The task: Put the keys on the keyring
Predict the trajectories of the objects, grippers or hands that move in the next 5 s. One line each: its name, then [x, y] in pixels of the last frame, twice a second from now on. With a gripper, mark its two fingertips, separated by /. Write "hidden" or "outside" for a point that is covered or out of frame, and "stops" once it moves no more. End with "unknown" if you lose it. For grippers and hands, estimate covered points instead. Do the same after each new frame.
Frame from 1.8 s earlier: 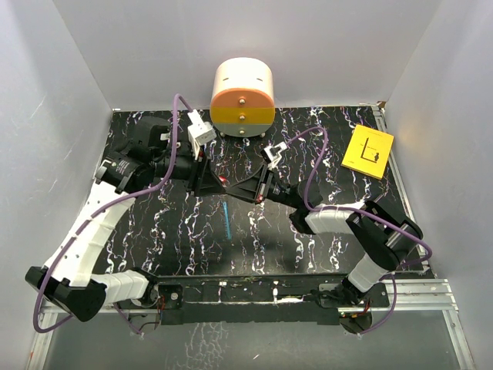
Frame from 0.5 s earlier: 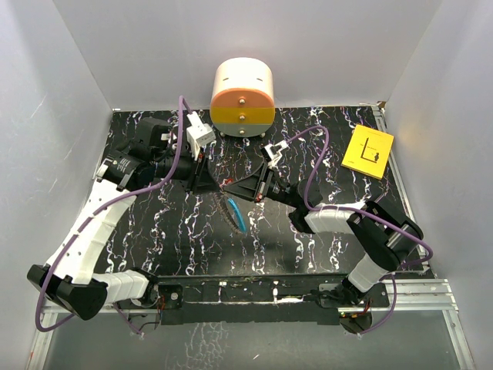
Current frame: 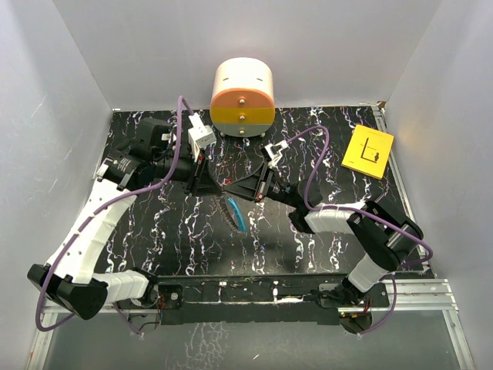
robot's left gripper: [221, 188]/[222, 191] [223, 187]/[224, 190] [225, 192]/[225, 193] [225, 193]/[225, 195] [221, 194]/[222, 196] [208, 192]/[208, 193] [217, 191]/[217, 192] [220, 193]/[220, 196] [220, 196]/[221, 200] stops

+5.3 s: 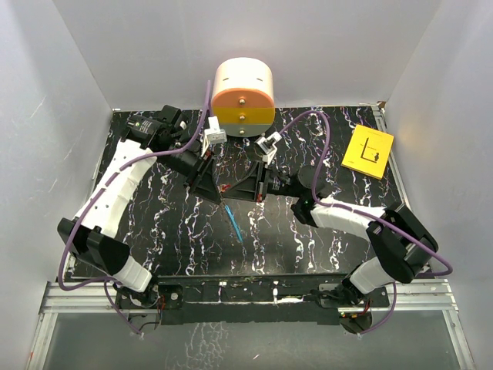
large metal keyring with blue handle: [232, 220] [228, 224] [225, 230] [223, 232] [221, 232] [220, 229] [221, 228] [222, 229] [225, 231] stops
key with red tag: [225, 188] [223, 192] [221, 194] [219, 195] [219, 195] [221, 193] [223, 197] [225, 201] [230, 206] [233, 209] [233, 209]
robot's left gripper: [221, 198]/[222, 202] [219, 202]/[220, 205] [218, 206]/[219, 208] [217, 207]/[218, 207] [217, 207]/[217, 207] [217, 205]/[217, 206] [219, 204]/[220, 205] [220, 206]/[220, 207] [224, 209]/[224, 209] [226, 212]/[226, 213] [227, 214]/[227, 214]
robot's right gripper: [222, 193]/[221, 193] [219, 198]/[219, 198] [216, 202]/[216, 201] [215, 204]/[215, 203] [215, 203]/[215, 203] [215, 201]/[215, 200] [223, 197]/[224, 195] [237, 194]/[239, 191] [242, 209]/[245, 198] [240, 209]/[243, 200] [231, 210]/[234, 202]

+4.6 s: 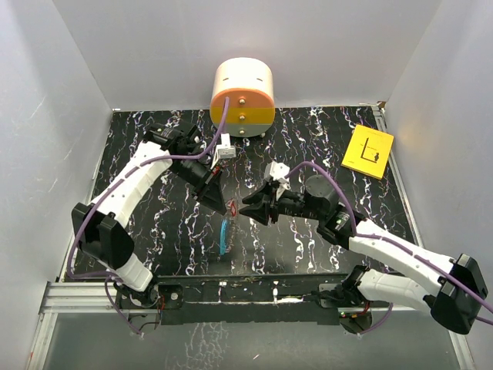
key with red tag: [233, 209] [233, 209] hidden hidden hidden hidden hidden hidden [239, 220] stops
robot's right gripper: [238, 210]/[241, 200] [230, 211]/[232, 203] [228, 209]/[230, 204] [229, 207]/[229, 205] [230, 207]/[230, 205] [232, 207]/[233, 205] [235, 208]/[235, 206] [238, 211]/[238, 209] stops

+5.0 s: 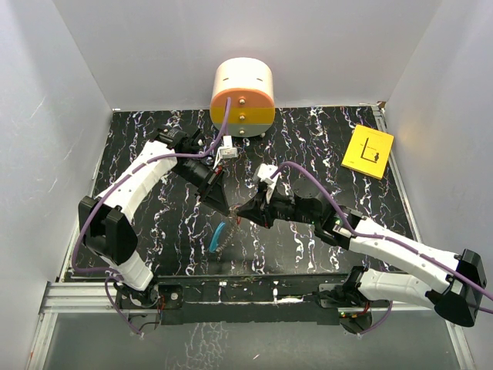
large metal keyring with blue handle: [223, 234] [227, 237] [229, 236] [228, 234] [228, 234] [230, 234] stops
key with red tag: [238, 219] [239, 220] [242, 221] [243, 221] [243, 221] [243, 220] [244, 220] [245, 219] [246, 218] stops
robot's left gripper: [230, 214]/[230, 214] [231, 214]/[231, 214] [231, 213]/[231, 214] [232, 199]/[232, 203] [232, 197]/[230, 204] [240, 208]/[236, 214] [238, 209]/[235, 215] [239, 211]/[236, 218] [238, 214]/[237, 217] stops

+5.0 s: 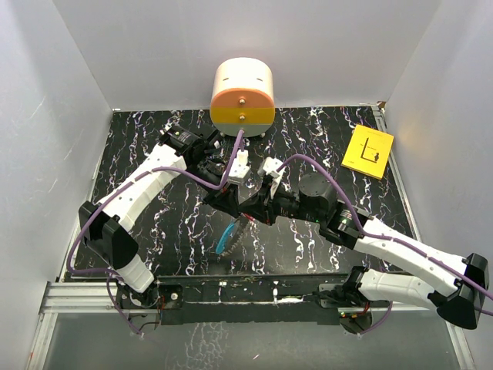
large metal keyring with blue handle: [232, 235] [232, 234] [234, 234] [235, 233] [234, 231] [234, 228] [236, 226] [240, 225] stops
robot's left gripper: [239, 216]/[239, 217] [238, 215]/[238, 216] [238, 215]/[238, 216] [240, 213]/[240, 214] [242, 211]/[241, 212] [242, 208]/[241, 209] [244, 206]/[244, 207] [248, 203]/[248, 204] [249, 203]/[249, 204] [249, 205]/[248, 205] [241, 189]/[240, 192]
robot's right gripper: [238, 207]/[239, 205] [237, 209]/[240, 203] [237, 207]/[238, 205] [239, 206]/[240, 204] [242, 206]/[242, 204] [245, 209]/[246, 207] [246, 208]/[247, 207] [249, 206]/[250, 205] [251, 206]/[252, 204] [254, 201]/[255, 200] [255, 200]/[256, 199]

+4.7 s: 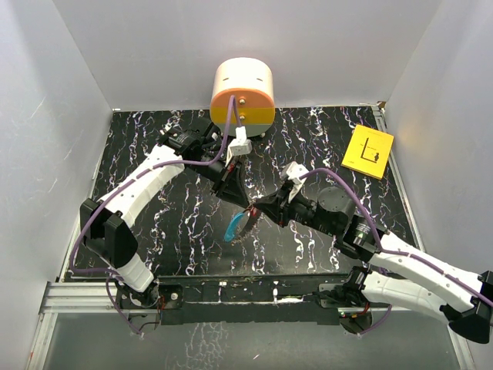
large metal keyring with blue handle: [241, 224] [239, 220] [238, 212] [237, 192] [238, 188] [231, 187] [242, 190] [249, 189] [256, 184] [258, 187] [259, 190]
key with red tag: [253, 212] [249, 212] [244, 208] [233, 190] [233, 179] [235, 173] [264, 184] [272, 183] [275, 176] [275, 182] [277, 186]
robot's left gripper: [248, 205]/[248, 206] [228, 161]/[229, 164] [208, 136]/[210, 139] [207, 136]/[210, 138] [205, 133]/[208, 135] [202, 134]/[205, 135] [202, 138]/[206, 138] [202, 141]/[206, 141] [196, 143]/[203, 144] stops
robot's right gripper: [254, 201]/[255, 200] [254, 202]/[256, 201] [240, 192]/[242, 191] [238, 173]/[239, 173] [230, 169]/[231, 169] [237, 163]/[238, 163] [262, 177]/[263, 177] [270, 180]/[271, 181] [276, 160]/[277, 161] [279, 177]/[280, 177] [282, 177]/[283, 178]

